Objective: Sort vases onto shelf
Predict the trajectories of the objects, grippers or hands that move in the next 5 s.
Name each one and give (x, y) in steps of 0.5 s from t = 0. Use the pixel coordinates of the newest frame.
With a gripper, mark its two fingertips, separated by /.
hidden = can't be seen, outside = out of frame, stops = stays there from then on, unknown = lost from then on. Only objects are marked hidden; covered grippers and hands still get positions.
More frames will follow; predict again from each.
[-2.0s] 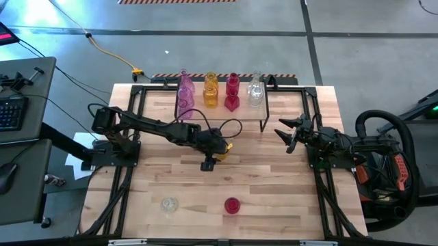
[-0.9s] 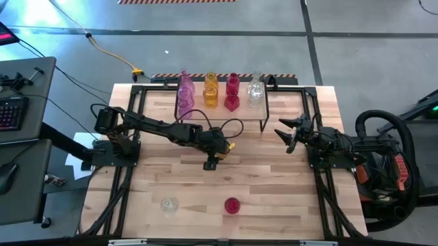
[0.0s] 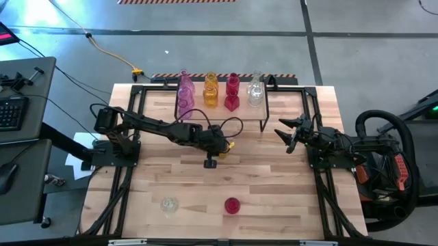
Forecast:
amber glass vase: (220, 154) (220, 154) (220, 154) (216, 148) (212, 132) (210, 120) (211, 115) (212, 113) stops
robot's left gripper: (222, 151)/(222, 152) (221, 150)/(221, 151) (220, 150)/(220, 150) (217, 145)/(217, 145) (215, 129)/(215, 130) (210, 117)/(210, 118) (211, 112)/(211, 113) (212, 109)/(212, 110) stops

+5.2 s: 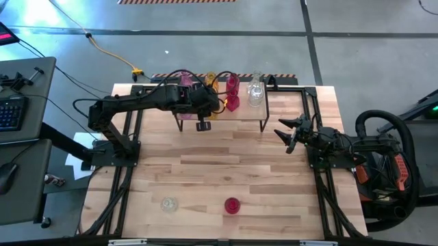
robot's left gripper: (212, 106)/(212, 108) (211, 103)/(211, 107) (211, 103)/(212, 108) (212, 102)/(213, 109) (208, 99)/(209, 106) (184, 101)/(186, 108) (170, 110)/(172, 117) (170, 120)/(172, 127) (169, 128)/(169, 135) (167, 154)/(166, 161) (161, 183)/(158, 191)

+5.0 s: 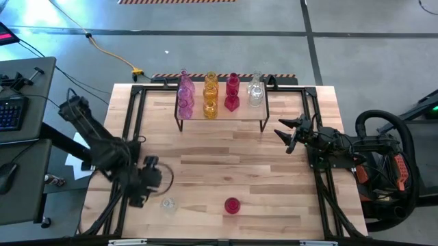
clear glass vase: (169, 205) (169, 205) (169, 205) (169, 205) (169, 205) (169, 205) (169, 205) (167, 202) (166, 197) (166, 192) (166, 190)
robot's left gripper: (161, 183)/(158, 191) (164, 202)/(161, 209) (165, 202)/(163, 210) (167, 200)/(166, 208) (164, 205)/(163, 212) (167, 204)/(166, 212) (168, 204)/(166, 211) (165, 205)/(164, 212) (164, 198)/(163, 205) (164, 190)/(164, 196) (163, 192)/(163, 192)

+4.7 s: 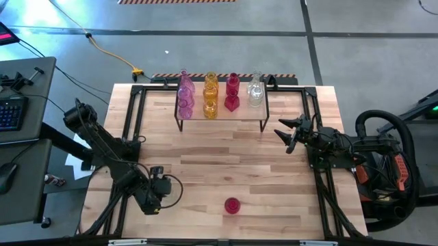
clear glass vase: (166, 190) (166, 190) (166, 191) (166, 191) (168, 192) (174, 191) (193, 171) (203, 153) (209, 147) (213, 145) (214, 144)
robot's left gripper: (164, 191)/(163, 195) (163, 192)/(163, 192) (162, 192)/(162, 192) (163, 193)/(163, 193) (163, 193)/(163, 193) (171, 193)/(171, 193) (190, 171)/(190, 171) (199, 151)/(199, 151) (204, 143)/(204, 143) stops

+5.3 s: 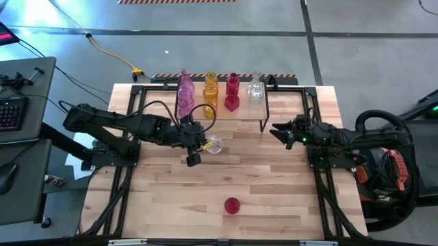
robot's right gripper: (270, 130)/(272, 125) (270, 128)/(273, 124) (269, 132)/(271, 125) (269, 131)/(272, 122) (275, 118)/(273, 112) (260, 119)/(260, 112) (241, 120)/(247, 112) (228, 134)/(232, 129) (228, 141)/(232, 133) (228, 140)/(233, 133) (227, 144)/(230, 134)

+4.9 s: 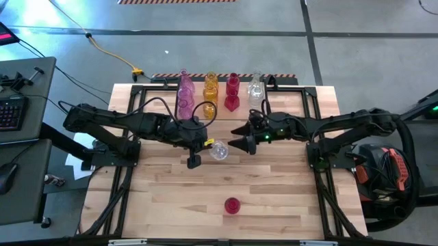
clear glass vase: (218, 151) (219, 152) (219, 152) (219, 152) (219, 151) (219, 151) (218, 150) (229, 139) (253, 112) (268, 101) (264, 112)
robot's left gripper: (212, 146)/(212, 146) (213, 147)/(213, 147) (214, 148)/(214, 148) (213, 148)/(213, 148) (213, 148)/(213, 148) (213, 145)/(213, 148) (213, 144)/(213, 150) (208, 134)/(209, 140) (206, 128)/(207, 134) stops
robot's right gripper: (228, 143)/(231, 133) (219, 152)/(221, 141) (213, 160)/(214, 146) (210, 162)/(211, 148) (213, 163)/(214, 151) (212, 162)/(214, 151) (213, 161)/(215, 150) (220, 152)/(223, 141) (244, 112)/(252, 100) (261, 105)/(270, 95) (254, 114)/(262, 106)

